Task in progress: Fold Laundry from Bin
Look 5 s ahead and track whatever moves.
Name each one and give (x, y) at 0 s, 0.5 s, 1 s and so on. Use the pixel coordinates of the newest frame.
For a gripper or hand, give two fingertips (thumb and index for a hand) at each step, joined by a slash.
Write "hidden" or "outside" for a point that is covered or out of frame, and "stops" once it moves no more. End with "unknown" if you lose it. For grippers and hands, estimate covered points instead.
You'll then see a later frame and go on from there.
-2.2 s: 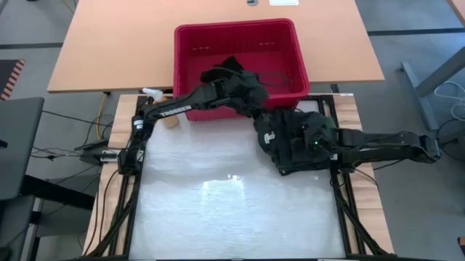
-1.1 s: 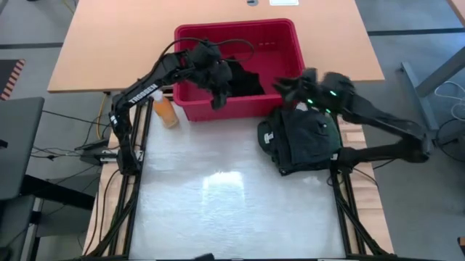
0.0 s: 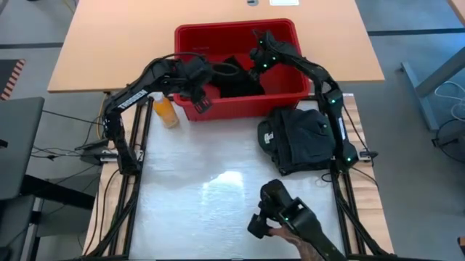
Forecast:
black t-shirt: (235, 80) (235, 80) (235, 78) (237, 75) (250, 114) (264, 153) (264, 186) (250, 196) (239, 194) (220, 161) (200, 128)
left gripper: (216, 80)/(212, 86) (199, 92)/(195, 101) (199, 97)/(192, 112) (194, 109)/(194, 118) (198, 126)/(198, 134) (201, 143)/(201, 149) (200, 165)/(200, 171) (199, 170)/(198, 178) (210, 174)/(208, 189) (184, 144)/(183, 154) (158, 115)/(158, 118)
right gripper: (253, 79)/(246, 71) (244, 79)/(238, 71) (242, 67)/(239, 64) (247, 45)/(245, 41) (252, 82)/(250, 79) (257, 120)/(255, 117) (247, 161)/(245, 157) (233, 169)/(232, 165) (224, 168)/(223, 163) (241, 137)/(240, 132) (259, 106)/(258, 102)
human hand: (267, 231)/(277, 222) (262, 235)/(269, 227) (269, 242)/(268, 232) (259, 252)/(270, 245) outside outside outside outside outside outside outside

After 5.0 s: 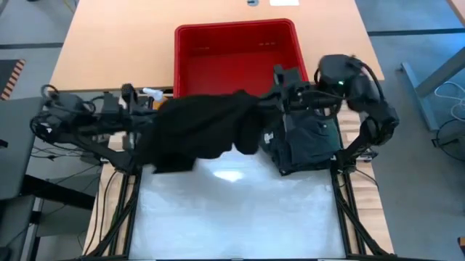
black t-shirt: (200, 128) (222, 170) (226, 191) (228, 197) (229, 200) (229, 200) (229, 200) (229, 200) (231, 198) (233, 196) (234, 195)
left gripper: (158, 115)/(158, 118) (190, 185)/(189, 188) (194, 204)/(189, 210) (189, 185)/(183, 192) (182, 158)/(176, 166) (180, 158)/(174, 166) (178, 159)/(172, 166) (176, 160)/(173, 165) (177, 161)/(175, 164) (172, 160)/(170, 164) (174, 159)/(169, 163)
right gripper: (259, 106)/(258, 102) (268, 186)/(265, 184) (276, 219)/(269, 214) (282, 228)/(273, 222) (288, 233)/(278, 225) (294, 233)/(284, 224) (300, 232)/(290, 222) (299, 226)/(293, 220) (304, 210)/(301, 208) (309, 200)/(307, 196) (308, 201)/(306, 198)

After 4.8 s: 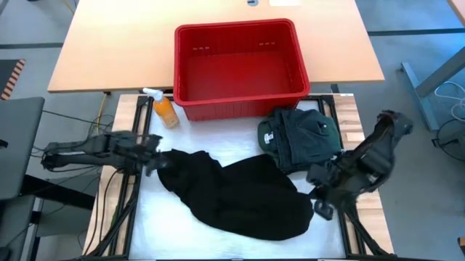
black t-shirt: (235, 195) (234, 196) (234, 196) (234, 196) (238, 189) (229, 180) (206, 176) (193, 171) (197, 155) (215, 142) (235, 131)
left gripper: (167, 160)/(165, 164) (184, 157)/(176, 161) (190, 154)/(179, 157) (184, 152)/(179, 155) (169, 141)/(167, 144) (139, 127)/(138, 130) (113, 117)/(112, 120) (109, 120)/(107, 123) (115, 136)/(113, 140) (118, 117)/(116, 121) (120, 90)/(118, 94)
right gripper: (310, 197)/(309, 194) (305, 207)/(303, 204) (304, 208)/(302, 205) (304, 206)/(302, 203) (314, 196)/(313, 193) (319, 209)/(318, 205) (307, 210)/(306, 206) (290, 175)/(289, 171) (289, 154)/(289, 150) (311, 115)/(311, 111) (339, 72)/(339, 67)

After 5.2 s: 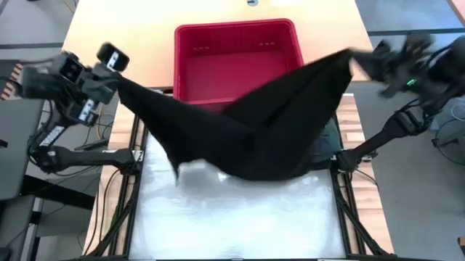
black t-shirt: (243, 126) (236, 141) (220, 186) (220, 195) (221, 196) (221, 196) (221, 196) (221, 196) (222, 196) (223, 192) (218, 177)
left gripper: (121, 79)/(119, 83) (139, 118)/(136, 121) (148, 180)/(146, 183) (140, 197)/(137, 199) (140, 196)/(137, 198) (141, 196)/(138, 197) (141, 196)/(138, 197) (141, 196)/(138, 197) (142, 195)/(139, 197) (140, 180)/(137, 182) (111, 124)/(109, 127)
right gripper: (349, 54)/(350, 50) (333, 142)/(331, 137) (314, 222)/(312, 218) (299, 213)/(296, 209) (296, 218)/(287, 212) (292, 249)/(283, 241) (290, 251)/(283, 243) (292, 251)/(287, 246) (291, 249)/(289, 246) (298, 237)/(296, 233) (320, 212)/(318, 208)

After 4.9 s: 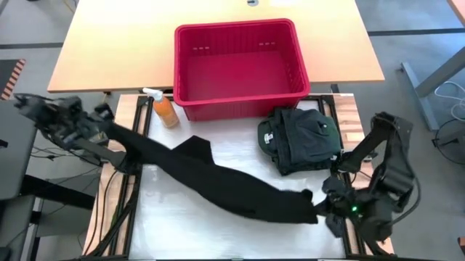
black t-shirt: (219, 178) (214, 170) (220, 165) (222, 158) (234, 145) (241, 170) (236, 194) (236, 205) stops
left gripper: (111, 127)/(109, 130) (110, 111)/(108, 115) (114, 105)/(113, 109) (122, 101)/(121, 104) (130, 117)/(128, 121) (150, 176)/(147, 179) (146, 207)/(143, 208) (142, 208)/(139, 210) (143, 206)/(140, 207) (143, 205)/(140, 207) (142, 211)/(138, 212)
right gripper: (315, 212)/(314, 208) (337, 211)/(336, 207) (353, 212)/(352, 209) (319, 163)/(319, 159) (323, 147)/(322, 144) (313, 210)/(312, 206) (316, 249)/(314, 246) (320, 255)/(318, 252) (313, 256)/(310, 253) (310, 255)/(303, 249) (297, 245)/(288, 235)

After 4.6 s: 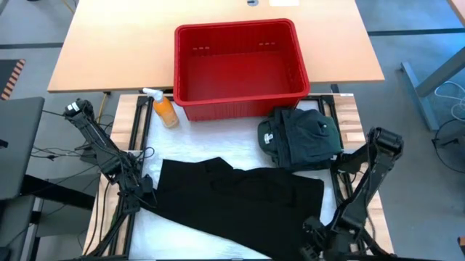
black t-shirt: (237, 206) (236, 207) (234, 208) (233, 208) (233, 208) (235, 209) (234, 209) (231, 206) (228, 203) (225, 200) (223, 193)
left gripper: (143, 205)/(140, 207) (141, 212)/(138, 214) (143, 213)/(134, 215) (149, 206)/(138, 209) (169, 185)/(158, 192) (183, 193)/(171, 199) (195, 163)/(186, 167) (190, 159)/(183, 162) (185, 155)/(180, 158) (180, 150)/(177, 153) (176, 142)/(174, 146)
right gripper: (310, 254)/(302, 248) (294, 242)/(285, 232) (288, 241)/(278, 230) (289, 251)/(279, 242) (292, 257)/(283, 248) (302, 244)/(292, 234) (304, 210)/(294, 200) (302, 209)/(293, 200) (300, 207)/(293, 200) (297, 205)/(292, 199) (295, 203)/(290, 197)

